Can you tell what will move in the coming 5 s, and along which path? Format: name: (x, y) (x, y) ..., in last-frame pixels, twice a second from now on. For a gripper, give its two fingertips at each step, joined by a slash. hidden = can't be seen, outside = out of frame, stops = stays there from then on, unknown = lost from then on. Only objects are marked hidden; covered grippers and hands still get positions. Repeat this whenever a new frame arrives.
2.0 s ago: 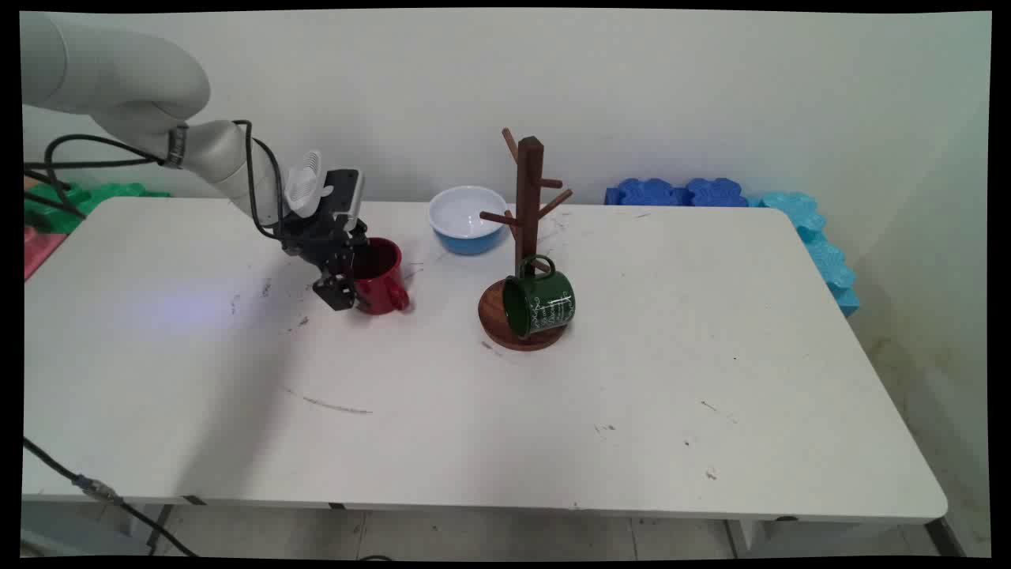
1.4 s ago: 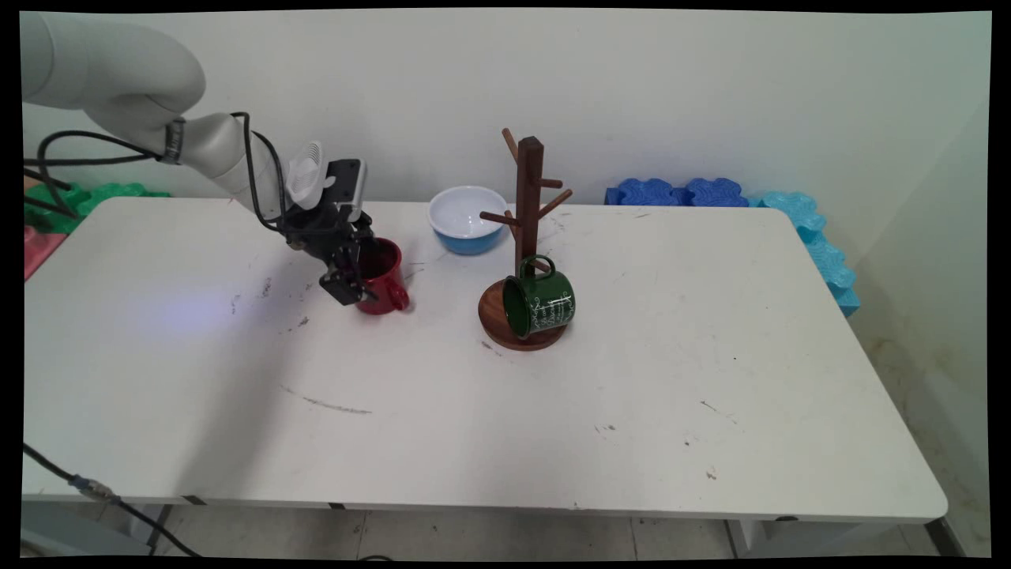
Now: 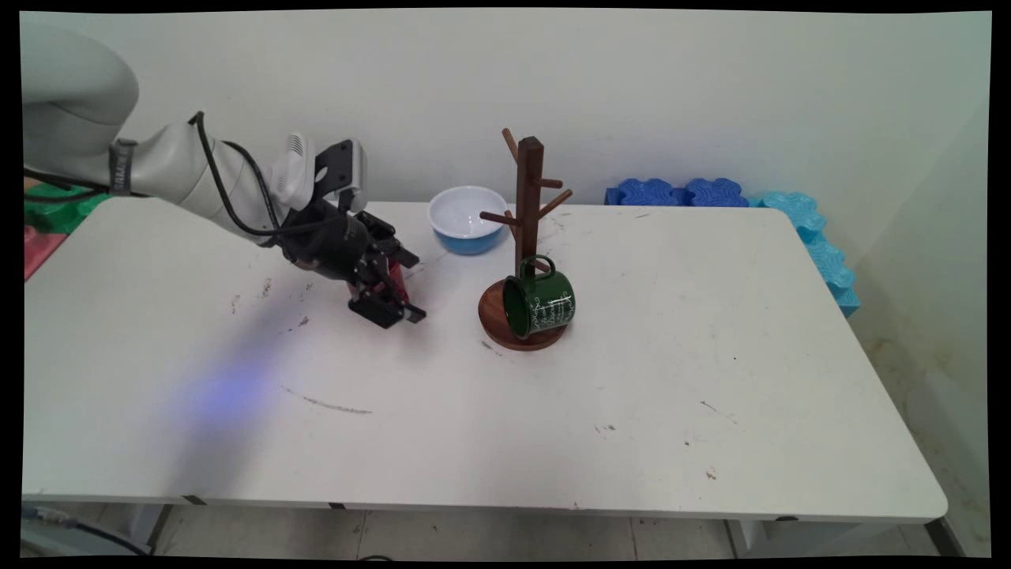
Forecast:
green patterned mug: (539, 300) (539, 300) (539, 300) (539, 300) (539, 300) (539, 300) (539, 300) (541, 300) (550, 302) (553, 304) (559, 310)
black robot gripper: (423, 316)/(417, 261) (453, 316)/(438, 267) (481, 316)/(459, 273) (506, 314)/(479, 282) (525, 317)/(500, 291) (543, 319)/(517, 292) (559, 318)/(531, 292) (566, 315)/(541, 299) (566, 315)/(551, 307) (563, 321)/(555, 313) (568, 328)/(560, 320)

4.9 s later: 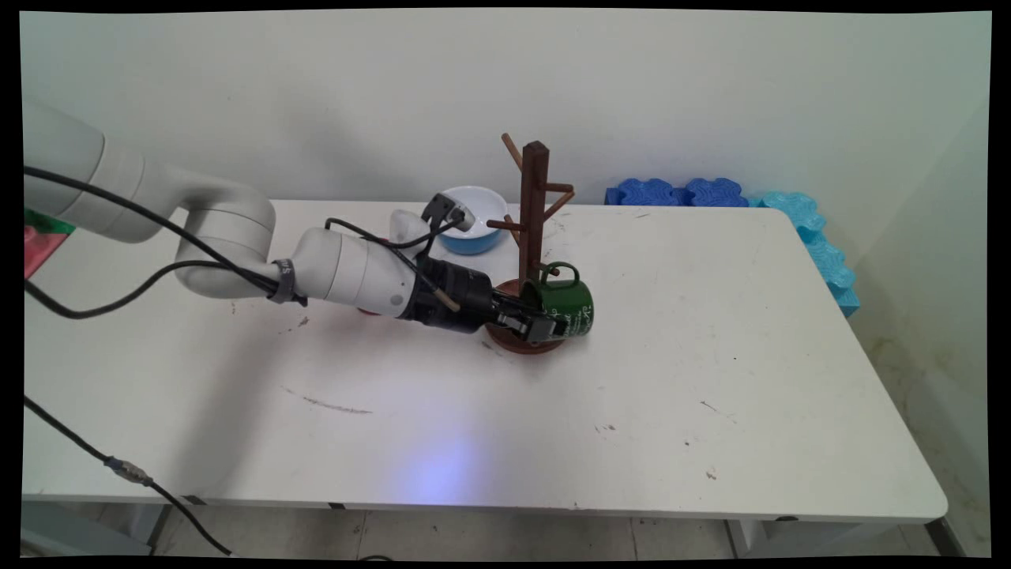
green patterned mug: (558, 308) (564, 316) (550, 317) (523, 314) (488, 310) (453, 308) (417, 306) (391, 312) (369, 320) (355, 326) (346, 329)
black robot gripper: (567, 326)/(559, 318) (570, 336)/(564, 327) (554, 339)/(548, 329) (523, 338)/(520, 328) (484, 335)/(484, 324) (445, 333)/(446, 322) (405, 331)/(408, 320) (378, 336)/(382, 326) (355, 344)/(360, 335) (341, 349)/(345, 340) (332, 352)/(336, 343)

